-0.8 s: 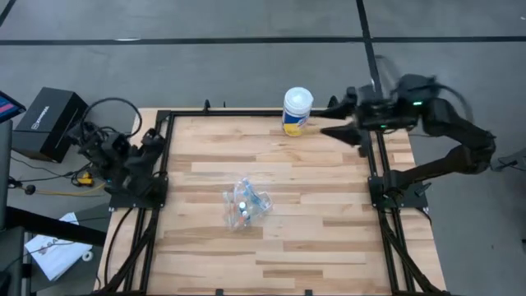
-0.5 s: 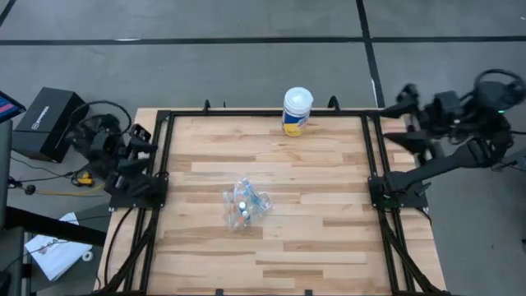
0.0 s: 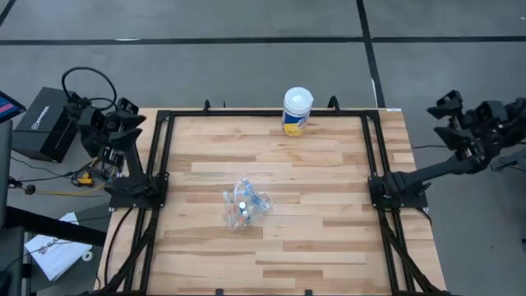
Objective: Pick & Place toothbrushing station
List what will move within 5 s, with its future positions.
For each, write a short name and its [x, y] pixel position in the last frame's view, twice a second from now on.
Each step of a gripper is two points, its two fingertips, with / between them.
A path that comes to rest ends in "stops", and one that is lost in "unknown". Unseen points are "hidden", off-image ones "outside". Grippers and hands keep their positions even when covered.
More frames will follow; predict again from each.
robot's left gripper: [143, 119]/[140, 131] [152, 130]/[148, 141] [160, 126]/[159, 135] [163, 149]/[159, 159] [160, 150]/[156, 161] [165, 151]/[161, 162] [185, 180]/[182, 189] [195, 202]/[191, 211] [197, 205]/[193, 214] [200, 204]/[194, 212] [201, 200]/[195, 208]
robot's right gripper: [431, 129]/[424, 111] [444, 132]/[440, 116] [429, 136]/[430, 123] [419, 139]/[422, 127] [359, 141]/[363, 130] [334, 150]/[337, 142] [329, 163]/[330, 154] [328, 170]/[329, 160] stops

